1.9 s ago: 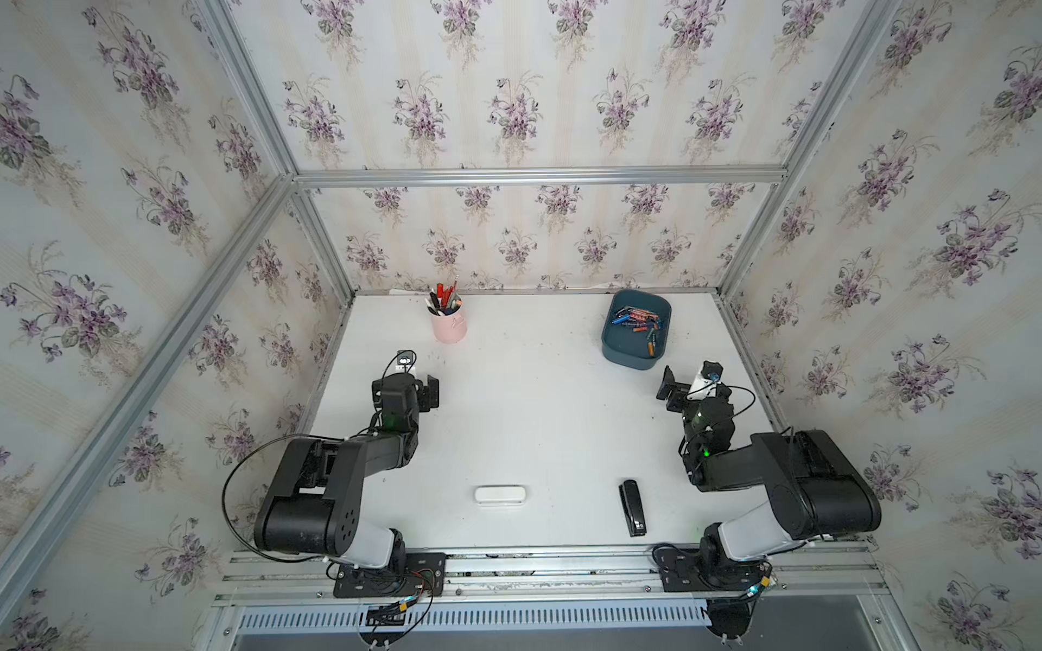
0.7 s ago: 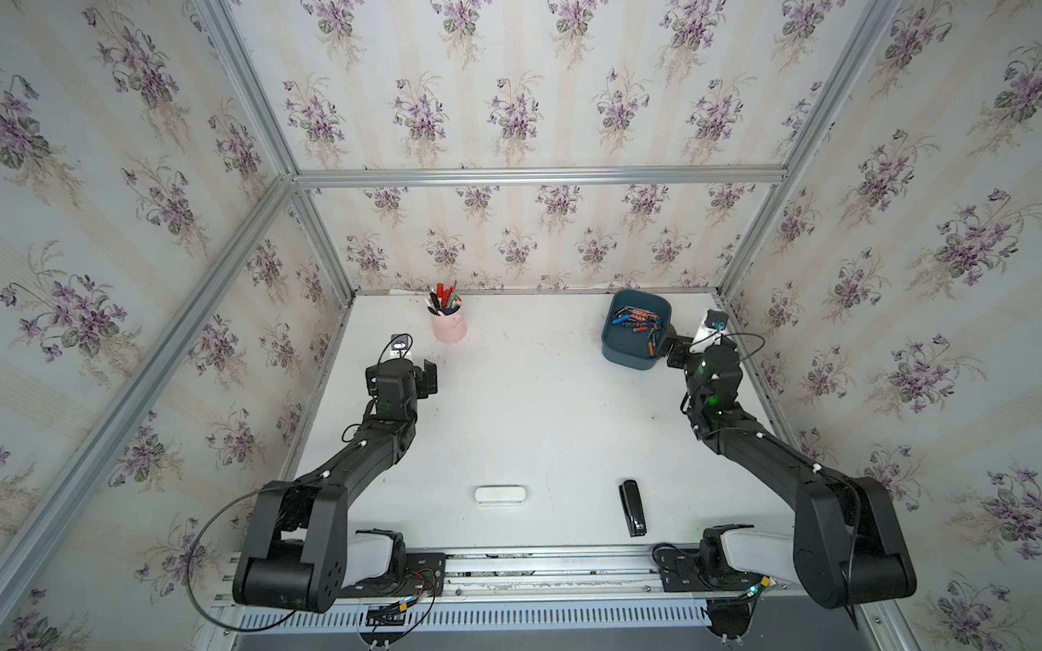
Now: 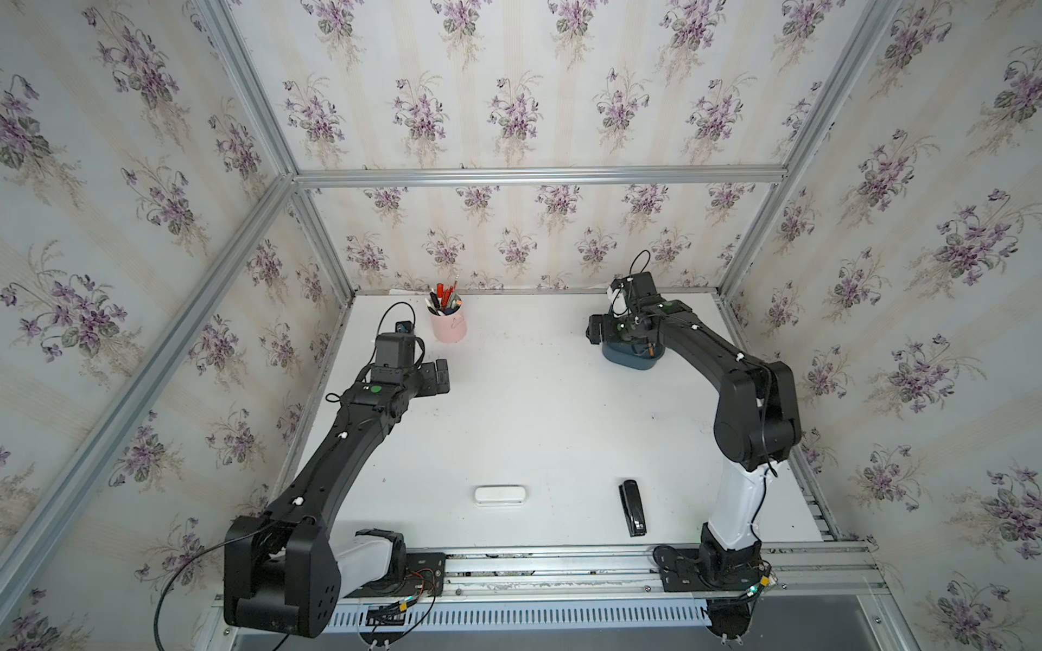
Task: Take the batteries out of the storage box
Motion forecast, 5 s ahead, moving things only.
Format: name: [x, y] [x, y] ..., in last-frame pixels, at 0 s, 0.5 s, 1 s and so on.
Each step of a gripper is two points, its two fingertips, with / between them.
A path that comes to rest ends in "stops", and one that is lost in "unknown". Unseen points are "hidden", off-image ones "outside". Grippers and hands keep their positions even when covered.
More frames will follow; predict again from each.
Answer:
teal storage box: [635, 330] [629, 336] [600, 368] [581, 390] [580, 392] [576, 391] [565, 390] [556, 387] stops
black battery: hidden hidden hidden hidden [565, 395] [563, 395] [554, 394] [546, 391] stops
dark blue battery: hidden hidden hidden hidden [578, 400] [575, 400] [565, 399] [555, 396] stops
light blue battery: hidden hidden hidden hidden [562, 402] [559, 401] [550, 399] [541, 396] stops
robot's left gripper: [403, 374]/[444, 370] [413, 378]/[453, 372] [411, 382]/[451, 377] [412, 395]/[453, 390] [449, 381]/[489, 380] [472, 380]/[510, 383] [472, 386]/[510, 389] [475, 387]/[512, 390] [472, 387]/[510, 389] [461, 393]/[499, 394] [458, 396]/[497, 396]
robot's right gripper: [588, 334]/[622, 334] [567, 354]/[599, 352] [529, 403]/[560, 393] [520, 427]/[554, 414] [578, 383]/[616, 383] [586, 392]/[622, 392] [560, 393]/[593, 391] [556, 379]/[589, 377] [566, 359]/[600, 353] [543, 384]/[565, 375] [538, 388]/[553, 381]

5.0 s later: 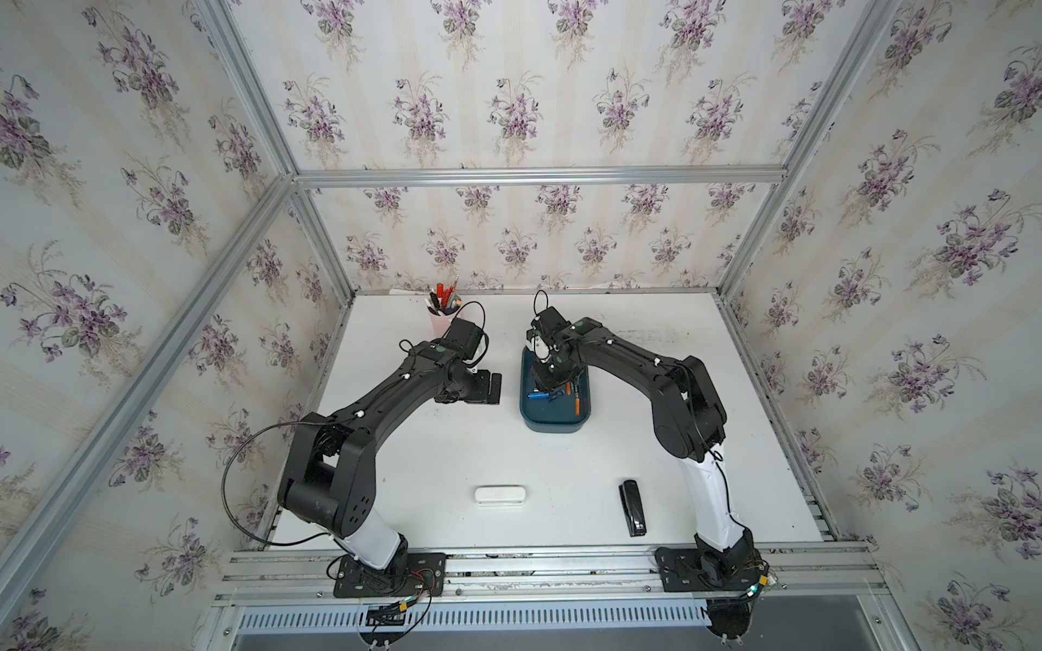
black battery: [544, 389] [544, 389] hidden hidden hidden hidden hidden [602, 392] stops
robot's left gripper: [459, 395]/[497, 396] [458, 396]/[496, 397] [460, 394]/[498, 395] [460, 391]/[498, 392] [457, 393]/[496, 395] [463, 384]/[501, 387] [467, 388]/[505, 392] [468, 388]/[506, 393] [471, 385]/[509, 390] [485, 375]/[522, 385] [520, 370]/[554, 385]
robot's right gripper: [539, 388]/[554, 380] [536, 391]/[549, 383] [545, 387]/[553, 383] [549, 387]/[554, 385] [550, 374]/[555, 372] [592, 361]/[598, 361] [600, 389]/[605, 389] [600, 394]/[605, 394] [598, 394]/[606, 394] [596, 383]/[607, 383] [608, 369]/[620, 369]

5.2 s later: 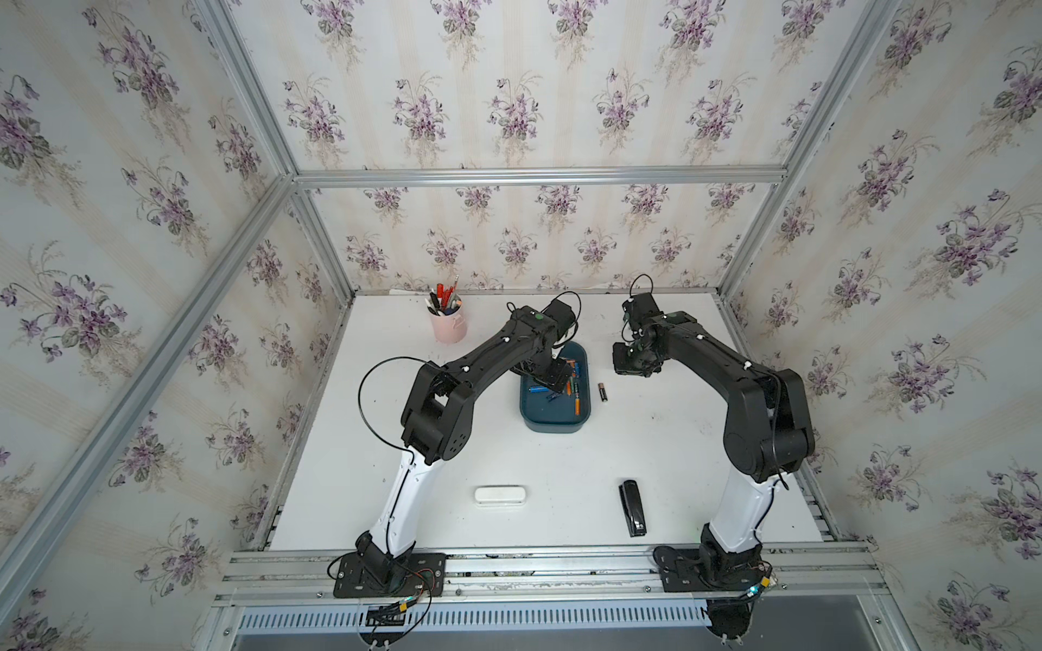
dark blue battery: [554, 395] [554, 395] [554, 395] hidden hidden hidden [495, 396] stops
robot's left gripper: [528, 375]/[558, 388] [546, 386]/[558, 391] [551, 392]/[559, 396] [552, 395]/[558, 398] [553, 387]/[558, 389] [513, 380]/[519, 381] [493, 398]/[498, 398] [494, 399]/[500, 399] [494, 399]/[503, 399] [492, 394]/[505, 394] [482, 383]/[495, 382]
robot's right gripper: [617, 370]/[628, 371] [625, 375]/[637, 375] [629, 377]/[640, 377] [629, 379]/[641, 380] [626, 376]/[637, 377] [614, 364]/[625, 365] [605, 362]/[616, 362] [602, 363]/[613, 363] [602, 364]/[613, 363] [592, 360]/[605, 358] [551, 381]/[566, 373]

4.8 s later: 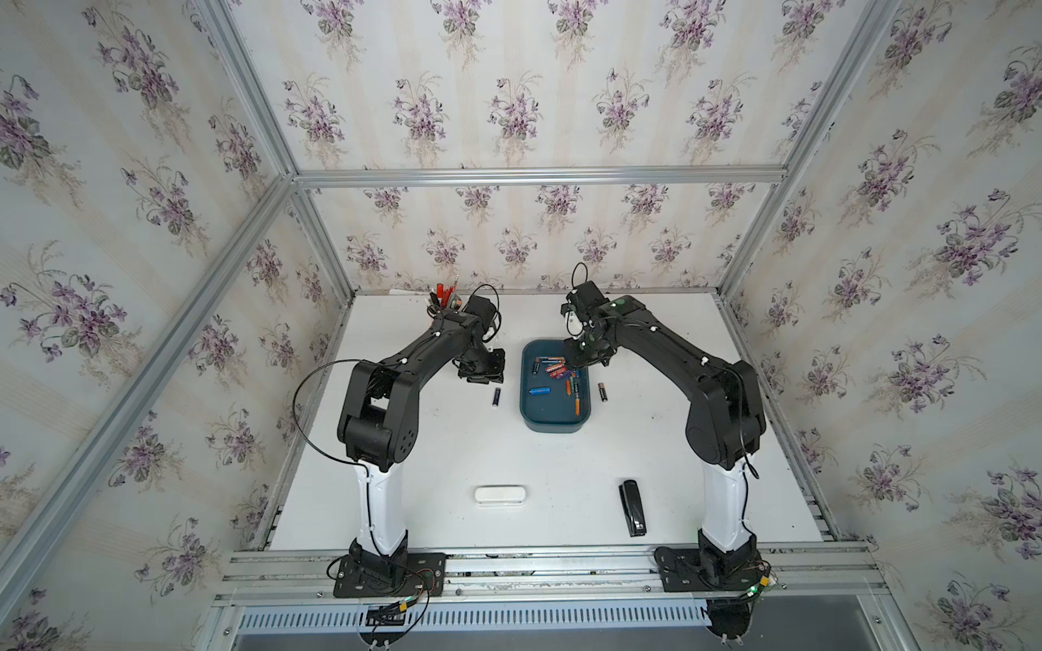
light blue battery: [539, 391] hidden hidden hidden hidden hidden hidden hidden hidden [619, 386] [615, 389]
robot's left gripper: [489, 382]/[502, 381] [471, 394]/[485, 392] stops
robot's right gripper: [568, 365]/[582, 360] [538, 386]/[553, 375] [536, 395]/[550, 383] [535, 398]/[547, 388] [542, 395]/[546, 393] [551, 399]/[558, 396] [548, 396]/[557, 393] [549, 393]/[554, 391] [559, 367]/[564, 366] [614, 375]/[619, 375] [612, 389]/[618, 389]

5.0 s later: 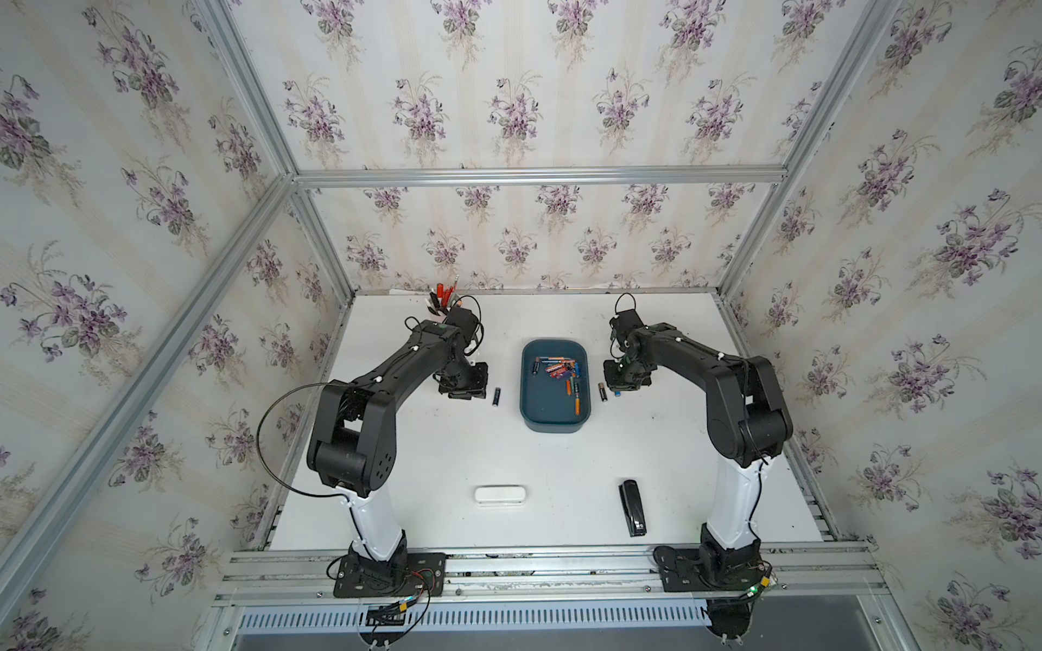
robot's left gripper: [471, 398]/[485, 397] [472, 398]/[485, 397] [472, 398]/[486, 397] [479, 384]/[494, 384] [518, 373]/[533, 375] [554, 376]/[569, 379] [559, 386]/[572, 388] [558, 387]/[569, 389] [557, 387]/[564, 388] [553, 387]/[558, 388] [543, 371]/[547, 372]
robot's right gripper: [613, 389]/[618, 389] [612, 394]/[617, 394] [611, 392]/[619, 391] [609, 381]/[619, 381] [610, 377]/[622, 377] [625, 374]/[636, 375] stops

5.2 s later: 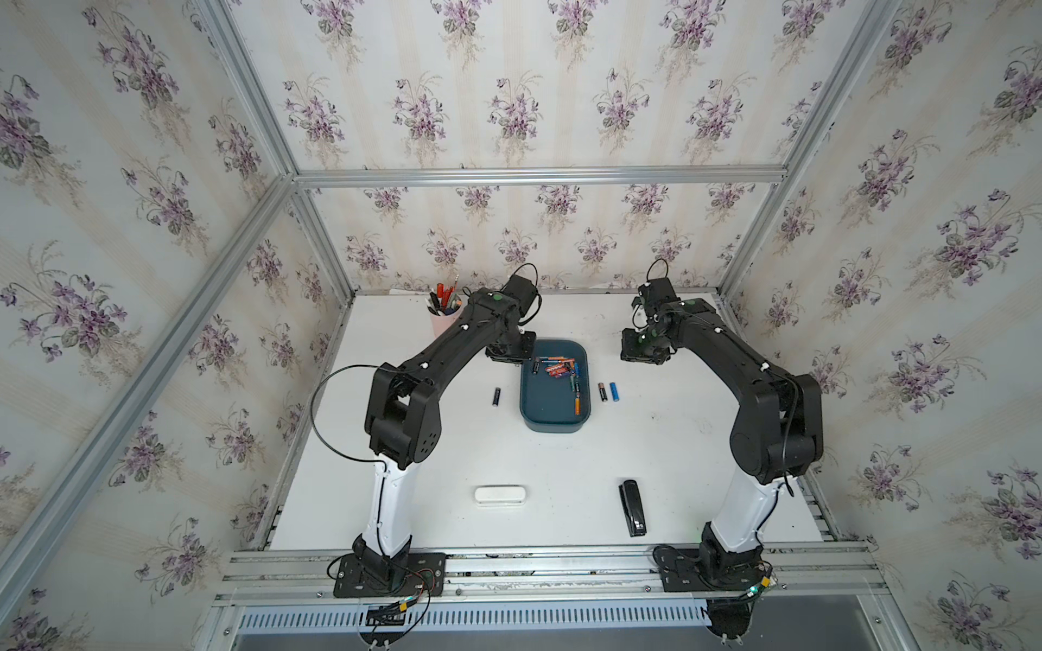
robot's left gripper: [517, 361]/[521, 361] [479, 390]/[484, 390] [483, 396]/[487, 396] [482, 399]/[488, 398] [481, 399]/[489, 398] [482, 392]/[491, 392] [476, 387]/[487, 387] [473, 400]/[484, 399] stops
robot's right gripper: [621, 357]/[633, 358] [620, 361]/[632, 362] [620, 361]/[632, 362] [621, 360]/[632, 360] [621, 359]/[633, 360] [616, 356]/[628, 356] [567, 361]/[578, 359] [548, 371]/[562, 366] [546, 375]/[563, 369] stops

